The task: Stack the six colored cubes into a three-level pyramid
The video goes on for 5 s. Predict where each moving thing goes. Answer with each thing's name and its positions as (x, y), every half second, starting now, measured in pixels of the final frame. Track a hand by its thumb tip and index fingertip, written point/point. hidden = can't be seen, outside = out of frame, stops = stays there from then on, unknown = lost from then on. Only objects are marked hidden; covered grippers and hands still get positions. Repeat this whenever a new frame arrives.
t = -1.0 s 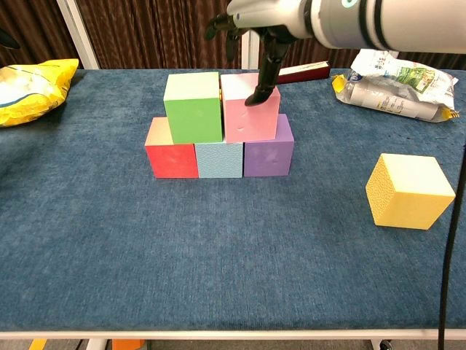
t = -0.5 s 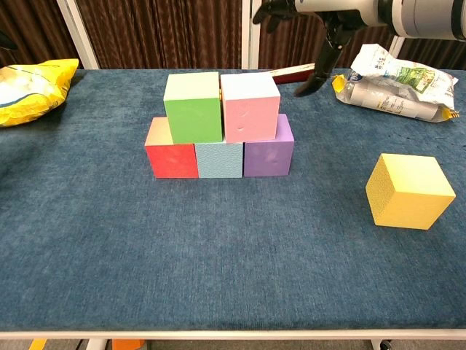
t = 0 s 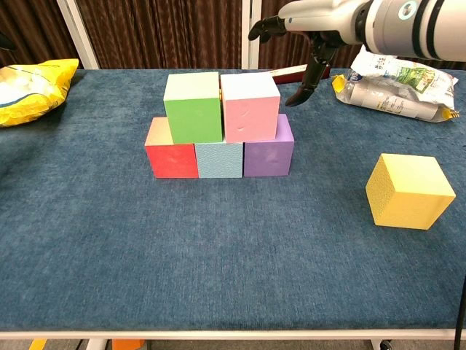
yellow cube: (408, 190) (408, 190) (408, 190) (408, 190) (408, 190) (408, 190) (403, 184) (377, 87) (279, 43) (228, 40) (224, 54)
right robot hand: (288, 104)/(263, 41) (275, 109)/(251, 46) (275, 111)/(251, 48) (348, 113)/(323, 46) (415, 161)/(386, 97) (430, 203)/(403, 141) (416, 194)/(400, 148) (396, 89)/(383, 50) (292, 37)/(279, 9) (234, 33)/(225, 8) (226, 50)/(221, 24)
left robot hand: (15, 48)/(12, 0) (12, 50)/(9, 0) (12, 50)/(9, 0) (10, 47)/(8, 0) (17, 48)/(14, 0) (15, 34)/(11, 0) (9, 33)/(5, 0) (2, 27)/(1, 0) outside outside (4, 36)/(0, 0)

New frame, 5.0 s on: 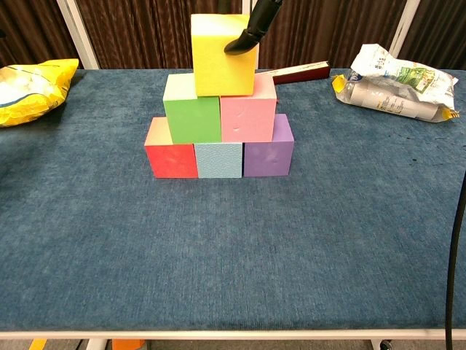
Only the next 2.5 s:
right robot hand: (226, 50)/(221, 24) (222, 50)/(218, 24) (221, 54)/(217, 27) (225, 55)/(208, 1) outside outside

